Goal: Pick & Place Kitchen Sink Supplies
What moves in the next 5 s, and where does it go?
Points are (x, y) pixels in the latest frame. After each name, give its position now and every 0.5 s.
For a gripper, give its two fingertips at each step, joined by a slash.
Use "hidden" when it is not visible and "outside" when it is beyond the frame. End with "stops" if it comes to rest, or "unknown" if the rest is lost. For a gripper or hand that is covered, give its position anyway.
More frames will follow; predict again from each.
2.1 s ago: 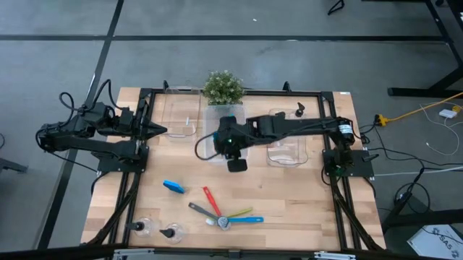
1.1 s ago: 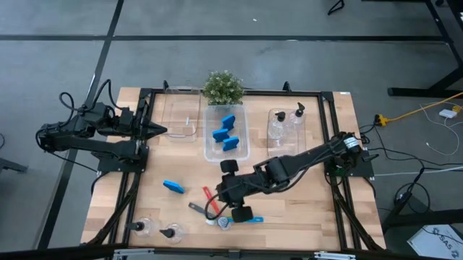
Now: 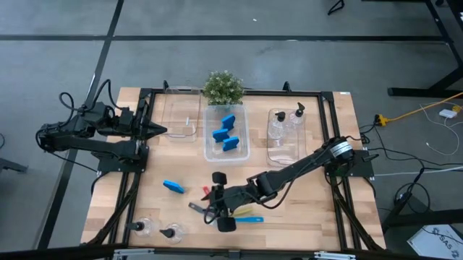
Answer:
blue sponge: (174, 187) (174, 187) (174, 187) (174, 187) (174, 187) (174, 187) (174, 187) (174, 187) (174, 186) (187, 187) (191, 187)
robot's left gripper: (168, 130)/(168, 130) (168, 130)/(168, 130) (167, 152)/(166, 152) (166, 171)/(166, 171) (166, 173)/(166, 173) (168, 171)/(168, 172) (167, 172)/(166, 177) (168, 178)/(167, 183) (171, 179)/(170, 183) (181, 184)/(181, 185) (186, 185)/(186, 186)
robot's right gripper: (202, 209)/(201, 200) (193, 194)/(194, 185) (191, 192)/(193, 183) (194, 192)/(195, 184) (195, 192)/(196, 184) (195, 192)/(196, 184) (196, 192)/(197, 184) (197, 192)/(198, 184) (197, 192)/(198, 184) (195, 193)/(197, 185) (190, 188)/(192, 180)

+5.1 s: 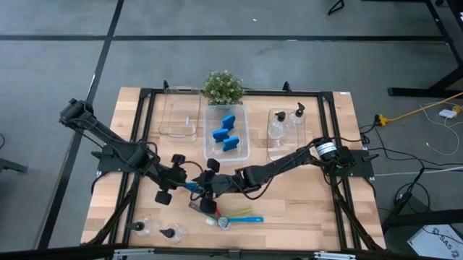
blue sponge: (192, 187) (193, 188) (195, 188) (196, 188) (195, 189) (196, 190) (202, 190) (210, 176) (208, 169) (199, 184) (196, 179)
robot's left gripper: (186, 186)/(186, 186) (188, 186)/(187, 186) (189, 186)/(188, 186) (189, 187)/(189, 187) (187, 187)/(187, 187) (189, 186)/(187, 190) (187, 189)/(186, 193) (181, 185)/(178, 188) (171, 173)/(169, 177) (170, 171)/(168, 176) (186, 176)/(184, 180)
robot's right gripper: (190, 188)/(192, 180) (192, 186)/(192, 185) (192, 189)/(193, 183) (192, 189)/(193, 183) (192, 187)/(193, 186) (194, 191)/(194, 190) (200, 189)/(200, 188) (211, 176)/(211, 175) (212, 165)/(212, 164) (199, 182)/(199, 181) (196, 176)/(196, 175)

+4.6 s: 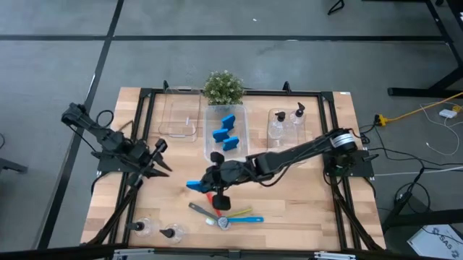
blue sponge: (198, 186) (195, 178) (194, 175) (193, 170) (190, 167) (187, 164) (190, 170) (194, 176) (194, 177) (199, 180) (209, 169)
robot's left gripper: (172, 172)/(170, 176) (187, 175)/(185, 179) (185, 165)/(184, 169) (185, 163)/(182, 172) (189, 159)/(186, 173) (192, 164)/(192, 165) (190, 175)/(190, 176) (193, 180)/(193, 180) (193, 181)/(193, 181) stops
robot's right gripper: (198, 183)/(198, 183) (196, 175)/(196, 175) (194, 171)/(194, 171) (194, 168)/(194, 168) (190, 166)/(190, 165) (190, 164)/(190, 163) (198, 173)/(199, 166) (196, 179)/(197, 171) (197, 178)/(198, 173) (199, 180)/(199, 179) (215, 171)/(215, 171)

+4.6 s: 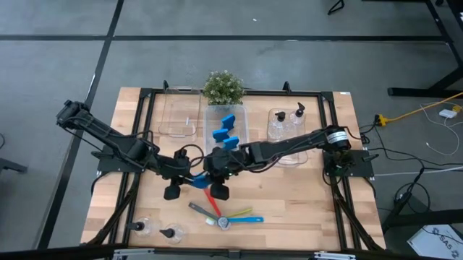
blue sponge: (200, 181) (211, 166) (221, 152) (227, 147) (229, 149) (231, 152) (230, 153) (228, 154) stops
robot's right gripper: (202, 180)/(202, 180) (220, 165)/(220, 165) (228, 147)/(228, 147) (230, 142)/(230, 142) (232, 146)/(232, 146) (232, 151)/(232, 151) (230, 152)/(230, 151) (230, 155)/(229, 152) (230, 157)/(229, 151) (232, 154)/(232, 147) (242, 159)/(243, 152)

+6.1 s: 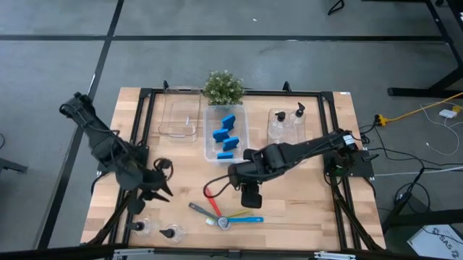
robot's left gripper: (172, 197)/(170, 202) (170, 219)/(167, 224) (171, 226)/(168, 232) (181, 246)/(177, 252) (200, 225)/(198, 231) (203, 221)/(201, 227) (203, 223)/(200, 229) (209, 218)/(203, 231) (179, 227)/(172, 238) (173, 225)/(168, 236) (172, 226)/(167, 238)

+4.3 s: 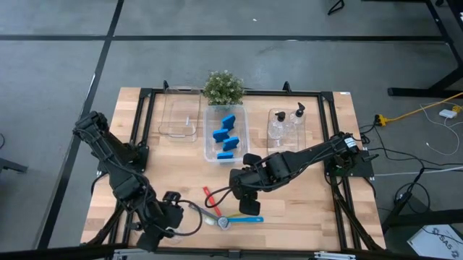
clear soap dispenser with black pump: (172, 233) (172, 233) (172, 233) (172, 232) (171, 230) (187, 215) (211, 192) (224, 177) (229, 175) stops
robot's left gripper: (176, 225)/(171, 237) (171, 226)/(166, 238) (172, 227)/(167, 238) (173, 227)/(171, 233) (173, 227)/(171, 232) (183, 217)/(181, 222) (211, 185)/(210, 190) (222, 173)/(221, 178) (234, 172)/(232, 177) stops
robot's right gripper: (239, 191)/(240, 182) (239, 191)/(240, 182) (239, 191)/(240, 182) (239, 191)/(240, 182) (241, 190)/(242, 181) (249, 190)/(249, 182) (265, 181)/(266, 172) (267, 173)/(266, 165) (270, 162)/(269, 153) (269, 156)/(268, 147) (268, 155)/(267, 146)

